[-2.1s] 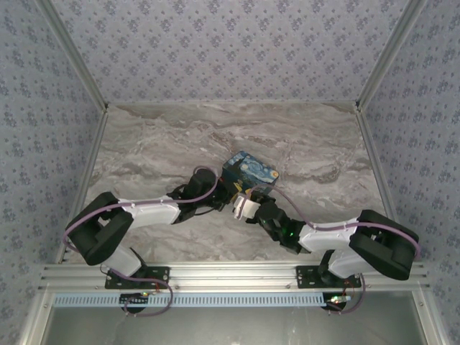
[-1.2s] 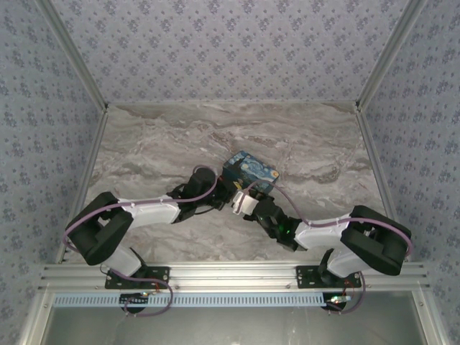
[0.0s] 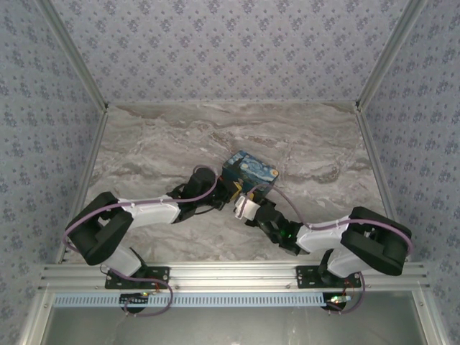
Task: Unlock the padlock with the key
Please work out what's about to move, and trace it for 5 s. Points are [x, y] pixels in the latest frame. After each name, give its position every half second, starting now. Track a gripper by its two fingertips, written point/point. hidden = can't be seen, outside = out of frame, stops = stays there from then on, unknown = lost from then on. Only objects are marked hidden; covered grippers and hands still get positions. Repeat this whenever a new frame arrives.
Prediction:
Starry Night tin box: [250, 173] [250, 173] [250, 173] [250, 173] [249, 172] [253, 171] [253, 170] [253, 170] [250, 169] [241, 169] [234, 169]
robot's left gripper: [239, 189]/[239, 189] [239, 189]/[239, 189] [239, 188]/[239, 188] [238, 187]/[238, 187] [238, 188]/[238, 187] [231, 187]/[236, 179] [206, 169]/[217, 157] [223, 160]/[236, 153] [228, 167]/[239, 163] [213, 175]/[222, 170] [209, 181]/[218, 175]
robot's right gripper: [244, 200]/[249, 194] [242, 195]/[246, 189] [243, 191]/[244, 191] [243, 190]/[243, 190] [242, 191]/[242, 191] [246, 196]/[246, 195] [247, 198]/[247, 197] [247, 198]/[247, 197] [248, 197]/[248, 197] [251, 195]/[251, 195] [251, 193]/[252, 193]

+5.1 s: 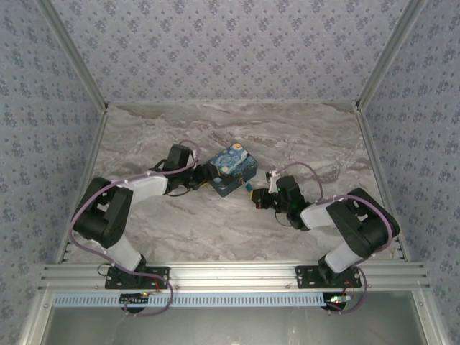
small blue padlock: [247, 186] [248, 185] [244, 188] [242, 189] [240, 190] [238, 191] [237, 192] [236, 192] [235, 192] [238, 190] [241, 188]
small metal key: [252, 193] [254, 190] [249, 195] [247, 197] [243, 198] [239, 200] [236, 201] [235, 200] [231, 199] [233, 198] [236, 195]
robot's right gripper: [252, 193]/[252, 193] [253, 193]/[255, 194] [257, 189]/[268, 192] [246, 184]/[256, 184] [236, 185]/[245, 183] [231, 189]/[238, 187] [234, 188]/[239, 187] [236, 187]/[238, 186] [237, 187]/[238, 187] [240, 187]/[240, 187] [244, 184]/[244, 184]

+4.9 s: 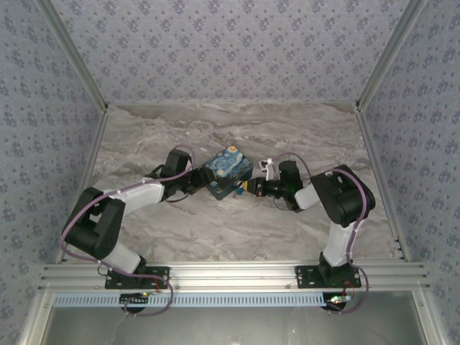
Starry Night tin box: [228, 172] [227, 171] [223, 165] [220, 162] stops
small blue padlock: [239, 189] [247, 188] [258, 196] [266, 213] stops
small metal key: [234, 196] [242, 195] [254, 203] [262, 221] [266, 223] [270, 223] stops
robot's left gripper: [204, 185]/[214, 179] [203, 185]/[212, 179] [197, 175]/[208, 168] [182, 171]/[198, 163] [160, 184]/[179, 176] [154, 190]/[174, 181] [153, 190]/[174, 181] [147, 187]/[169, 178] [128, 177]/[154, 167] [129, 182]/[156, 176] [125, 179]/[153, 174]
robot's right gripper: [244, 184]/[244, 184] [251, 182]/[251, 182] [263, 192]/[263, 192] [270, 212]/[270, 212] [268, 210]/[268, 211] [266, 210]/[266, 210] [264, 205]/[270, 206] [275, 185]/[294, 188] [307, 169]/[330, 177] [324, 178]/[348, 188] [304, 169]/[329, 170]

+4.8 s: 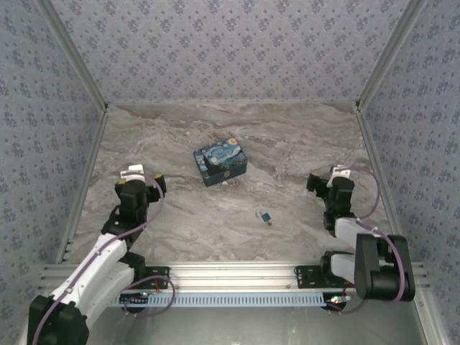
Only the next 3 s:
robot's left gripper: [129, 181]/[156, 176] [120, 180]/[147, 174] [122, 176]/[148, 171] [131, 167]/[157, 166] [134, 170]/[159, 170] [129, 165]/[153, 162] [130, 165]/[154, 163]
robot's right gripper: [315, 174]/[340, 180] [304, 169]/[329, 169] [307, 162]/[332, 163] stops

